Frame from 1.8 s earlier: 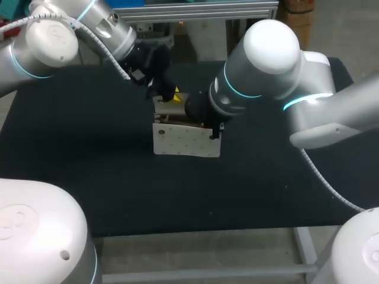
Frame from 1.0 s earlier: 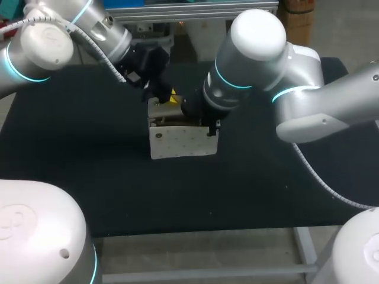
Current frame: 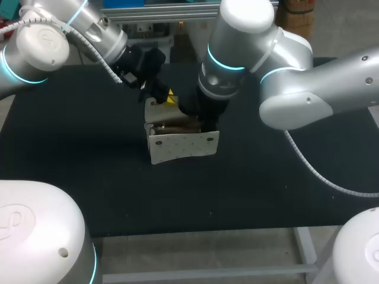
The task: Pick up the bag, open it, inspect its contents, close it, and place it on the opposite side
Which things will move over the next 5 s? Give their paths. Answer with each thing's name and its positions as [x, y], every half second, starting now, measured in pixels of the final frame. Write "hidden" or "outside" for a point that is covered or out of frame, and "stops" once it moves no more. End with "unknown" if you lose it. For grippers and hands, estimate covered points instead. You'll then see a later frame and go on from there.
robot's left gripper: [172, 99] [172, 100] [172, 100] [171, 101] [171, 101] [175, 98] [176, 99] [174, 99] [174, 97] [173, 96] [174, 87]
robot's right gripper: [202, 123] [201, 122] [200, 123] [199, 124] [197, 121] [196, 117] [201, 112] [200, 116] [199, 110] [199, 112] [202, 107]

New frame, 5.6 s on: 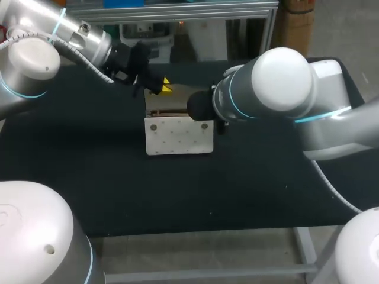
white flap handbag: [179, 120] [179, 127] [180, 127] [180, 126] [178, 125] [177, 125] stops
robot's left gripper: [168, 88] [169, 99] [170, 100] [168, 99] [166, 95] stops
robot's right gripper: [208, 109] [205, 111] [202, 119] [200, 117] [198, 116] [196, 118] [194, 117] [191, 121] [191, 121] [189, 125] [189, 127]

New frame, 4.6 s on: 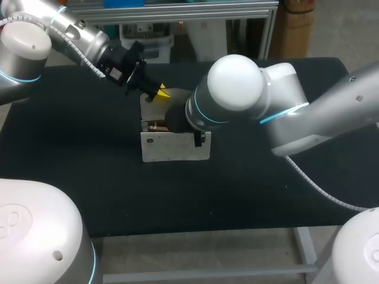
white flap handbag: [175, 125] [175, 125] [175, 125] [175, 125] [175, 125] [175, 125] [175, 125] [176, 125] [178, 126] [181, 130] [182, 133]
robot's left gripper: [165, 94] [165, 94] [164, 94] [164, 95] [165, 95] [165, 95] [165, 94] [165, 95] [168, 94] [170, 94] [171, 100]
robot's right gripper: [189, 125] [189, 127] [189, 128] [189, 128] [189, 127] [189, 127] [189, 126] [189, 121] [195, 110] [207, 111] [215, 117]

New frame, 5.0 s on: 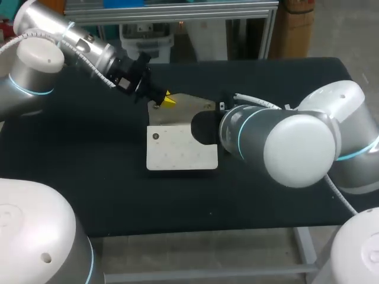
white flap handbag: [182, 133] [178, 133] [182, 137] [184, 140] [184, 143] [184, 144] [185, 144] [185, 144] [186, 145] [187, 149] [187, 151]
robot's left gripper: [171, 100] [169, 103] [171, 108] [175, 113] [174, 116] [176, 117] [176, 117] [174, 118] [173, 121] [177, 132] [178, 139]
robot's right gripper: [215, 117] [215, 126] [211, 135] [205, 140] [206, 145] [211, 153] [210, 153] stops

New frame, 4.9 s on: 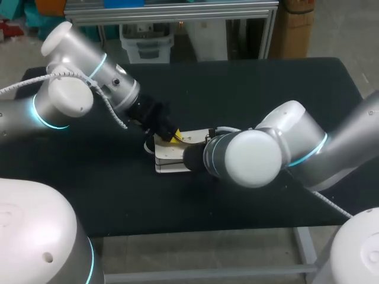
robot's left gripper: [177, 138] [177, 143] [180, 144] [175, 139] [166, 126] [166, 121] [166, 138] [166, 133] [158, 133] [156, 133] [154, 132]
robot's right gripper: [207, 153] [207, 154] [207, 155] [207, 153] [206, 153] [206, 153] [206, 153] [206, 153] [205, 152] [204, 144] [214, 137]

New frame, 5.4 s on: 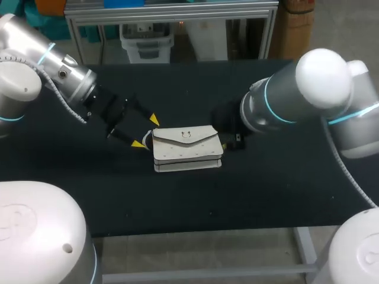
robot's left gripper: [148, 132] [147, 131] [149, 126] [150, 122] [144, 117] [142, 113] [138, 112] [139, 108] [142, 106] [135, 103] [133, 102]
robot's right gripper: [226, 127] [233, 122] [234, 116] [234, 112] [240, 109] [241, 109] [246, 108] [249, 107] [255, 108] [257, 104] [258, 104]

